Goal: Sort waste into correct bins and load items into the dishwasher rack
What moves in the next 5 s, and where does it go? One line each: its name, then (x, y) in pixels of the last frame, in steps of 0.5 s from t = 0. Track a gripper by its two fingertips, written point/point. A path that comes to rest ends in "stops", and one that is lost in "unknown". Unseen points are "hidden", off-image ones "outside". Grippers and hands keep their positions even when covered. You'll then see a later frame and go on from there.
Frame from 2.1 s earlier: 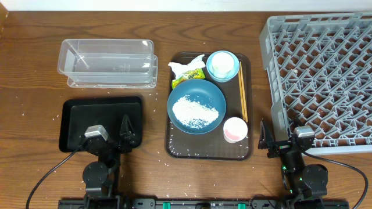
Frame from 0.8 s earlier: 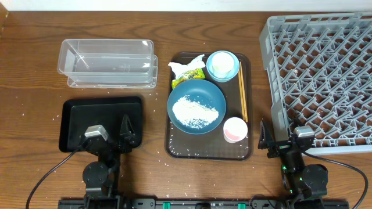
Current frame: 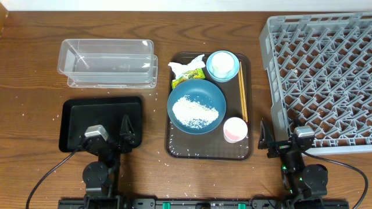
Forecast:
right gripper: (262, 120)/(296, 119) (259, 117)/(285, 109) (249, 108)/(278, 94) (223, 129)/(233, 100) (217, 142)/(220, 109) (222, 143)/(226, 113) (225, 143)/(232, 117) (234, 130)/(243, 107) (252, 104)/(261, 81) (271, 78)/(278, 56) (300, 74)/(306, 55)

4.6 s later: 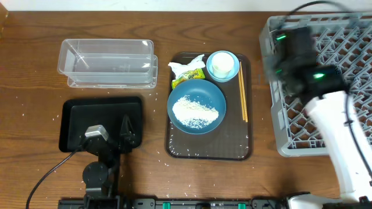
pink cup: hidden hidden hidden (362, 60) (367, 66) (369, 77) (366, 87) hidden hidden (366, 87) (366, 87)
right gripper: (273, 74)/(280, 52) (305, 74)/(310, 55) (336, 73)/(340, 58) (367, 72)/(370, 62) outside outside outside (311, 52)/(310, 37) (277, 68)/(282, 60) (244, 84)/(253, 82) (236, 90)/(244, 89)

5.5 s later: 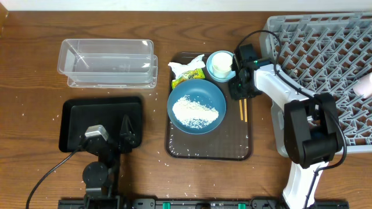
wooden chopstick: (239, 91) (243, 89) (255, 77) (282, 47) (288, 38) hidden hidden hidden hidden hidden hidden
wooden chopstick: (245, 92) (245, 92) (245, 92) (245, 92) (245, 92) (245, 92) (245, 92) (244, 92) (243, 91) (265, 65) (293, 38)
right gripper: (237, 91)/(242, 91) (240, 88)/(245, 87) (253, 77)/(257, 76) (280, 52)/(284, 52) (282, 49)/(287, 49) (264, 60)/(271, 59) (247, 74)/(257, 73) (240, 93)/(248, 93) (241, 93)/(245, 92) (263, 70)/(267, 70) (290, 45)/(294, 45)

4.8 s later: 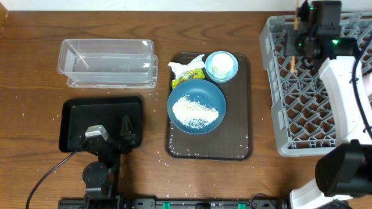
wooden chopstick: (295, 33) (289, 46) (282, 61) hidden hidden hidden (280, 64) stops
white cup: (222, 64) (222, 64) (222, 64) (222, 64) (222, 64) hidden hidden hidden hidden hidden (332, 48)
right gripper: (292, 43)/(296, 43) (287, 49)/(291, 49) (275, 54)/(283, 52) (238, 57)/(253, 53) (212, 61)/(229, 56) (211, 67)/(224, 62) (212, 65)/(222, 59) (229, 53)/(237, 51) (268, 49)/(274, 50) (306, 44)/(311, 49) (333, 45)/(337, 52)

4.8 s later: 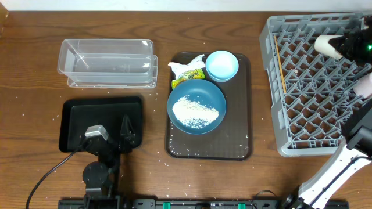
white cup: (329, 46) (338, 50) (346, 53) (351, 62) (351, 69) hidden hidden (350, 70) stops
light blue bowl: (222, 66) (222, 66) (222, 66) (222, 66) (222, 66) (222, 66) (222, 66) (222, 66) (222, 66) (222, 66) (229, 55)
right gripper: (330, 42)/(334, 49) (337, 51)/(342, 56) (344, 59)/(349, 62) (358, 60)/(362, 68) outside (274, 37)/(276, 22) (232, 45)/(240, 36) (201, 55)/(212, 51) (200, 67)/(212, 61) (202, 72)/(210, 68) (212, 58)/(218, 54)

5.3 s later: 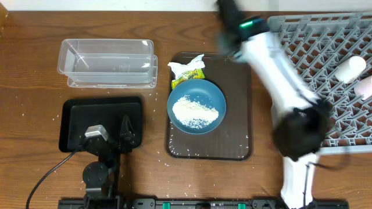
light blue bowl: (235, 44) (318, 19) (332, 18) (329, 24) (331, 24) (336, 20) (341, 16) (345, 21) (348, 28) (352, 35) (349, 38)
right gripper: (220, 44)/(226, 41) (312, 12)/(317, 17) (337, 11)/(340, 16) (336, 16)/(339, 21) (338, 16)/(341, 21) (343, 13)/(346, 18) (347, 10)/(350, 16) (353, 16)/(356, 22) (360, 23)/(363, 30) (367, 30)/(369, 39) outside

